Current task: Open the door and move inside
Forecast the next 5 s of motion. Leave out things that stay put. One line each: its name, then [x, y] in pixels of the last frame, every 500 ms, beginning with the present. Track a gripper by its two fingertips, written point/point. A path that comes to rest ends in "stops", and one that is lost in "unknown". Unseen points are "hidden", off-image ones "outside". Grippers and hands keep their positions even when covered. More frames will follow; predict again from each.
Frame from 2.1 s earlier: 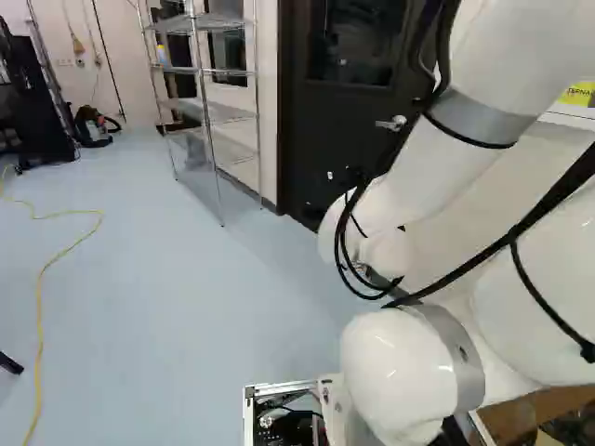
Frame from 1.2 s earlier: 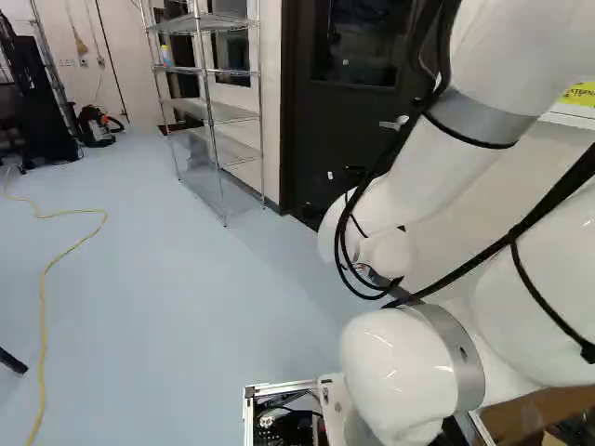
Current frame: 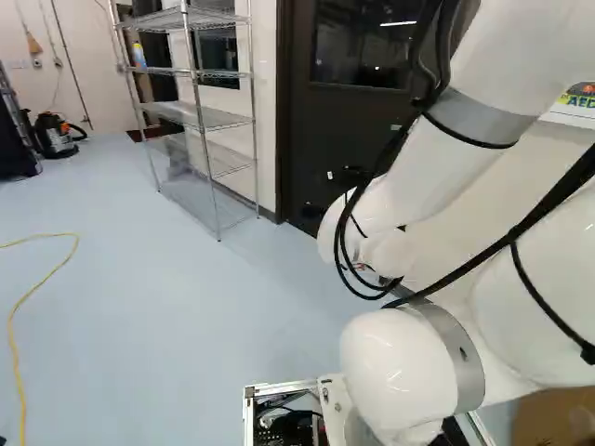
dark door with window and lever handle: [353, 128] [334, 128] [313, 128] [284, 132] [244, 137] [205, 141] [204, 146] [203, 151] stops
robot's right gripper: [308, 202]/[348, 200] [308, 202]/[348, 200] [308, 202]/[348, 200] [308, 202]/[348, 200] [308, 202]/[348, 200] [308, 202]/[348, 200] [308, 202]/[348, 200] [308, 202]/[348, 200] [308, 202]/[348, 200] [308, 195]/[349, 193] [308, 181]/[348, 180]

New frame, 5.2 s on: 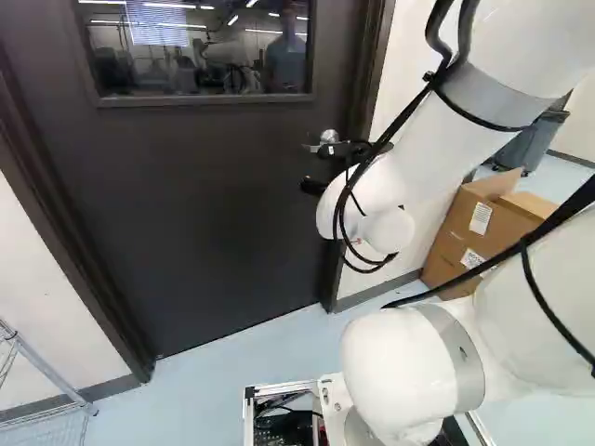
robot's right gripper: [307, 176]/[348, 175] [304, 162]/[344, 160] [297, 151]/[337, 146] [290, 140]/[329, 132] [288, 133]/[327, 125] [286, 133]/[324, 125] [283, 143]/[320, 135] [282, 154]/[317, 146] [281, 164]/[316, 156] [281, 174]/[315, 166] [281, 180]/[315, 172]

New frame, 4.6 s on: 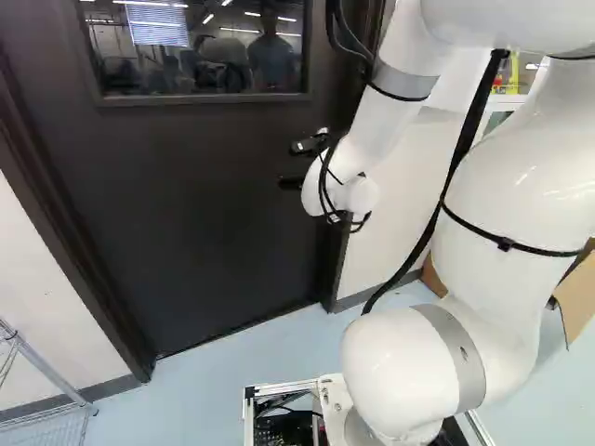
dark door with window and lever handle: [201, 152] [201, 152] [201, 152] [201, 152] [200, 152] [198, 152] [195, 151] [191, 149] [186, 147] [182, 146] [179, 145]
robot's right gripper: [281, 176]/[315, 168] [281, 180]/[315, 172] [281, 177]/[314, 169] [280, 173]/[313, 166] [280, 171]/[312, 164] [279, 169]/[310, 162] [276, 166]/[306, 159] [272, 163]/[301, 155] [267, 160]/[294, 151] [262, 158]/[288, 148] [258, 155]/[282, 145]

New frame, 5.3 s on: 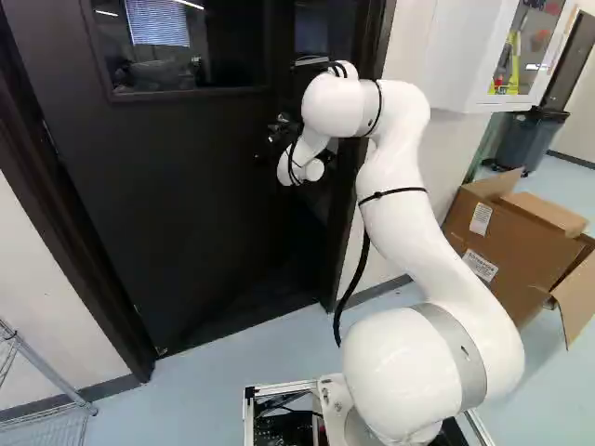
robot's right gripper: [256, 155]/[280, 144] [257, 154]/[281, 144] [256, 155]/[281, 145] [255, 157]/[281, 148] [256, 162]/[284, 155] [262, 166]/[293, 162] [270, 170]/[303, 168] [277, 174]/[311, 175] [284, 179]/[320, 181] [291, 186]/[328, 188] [298, 192]/[337, 195]

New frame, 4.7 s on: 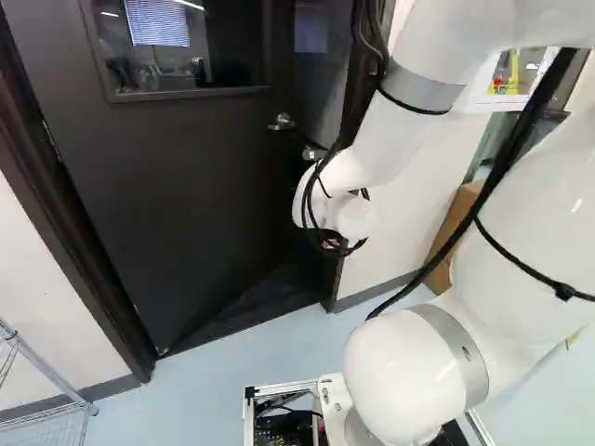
dark door with window and lever handle: [177, 145] [177, 145] [177, 145] [178, 146] [179, 150] [181, 156] [171, 167] [169, 178] [180, 183] stops

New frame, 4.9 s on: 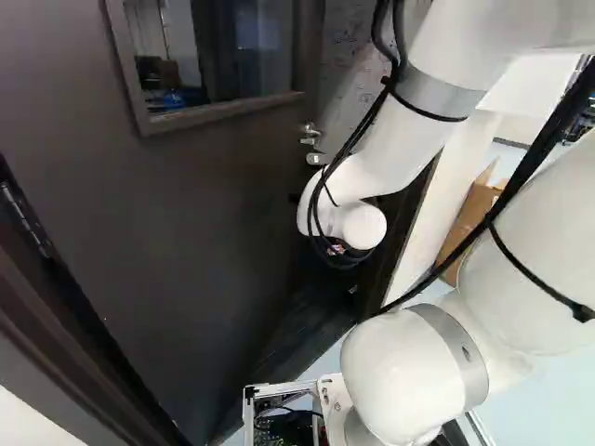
dark door with window and lever handle: [182, 184] [182, 184] [182, 184] [182, 184] [179, 183] [175, 182] [170, 180] [164, 179] [157, 178] [149, 177] [140, 177]
robot's right gripper: [297, 192]/[336, 194] [293, 190]/[331, 191] [288, 187]/[325, 187] [282, 184]/[318, 184] [275, 182]/[311, 181] [266, 182]/[302, 180] [255, 183]/[291, 179] [242, 185]/[277, 178] [229, 186]/[265, 177] [216, 188]/[251, 177] [202, 191]/[236, 177]

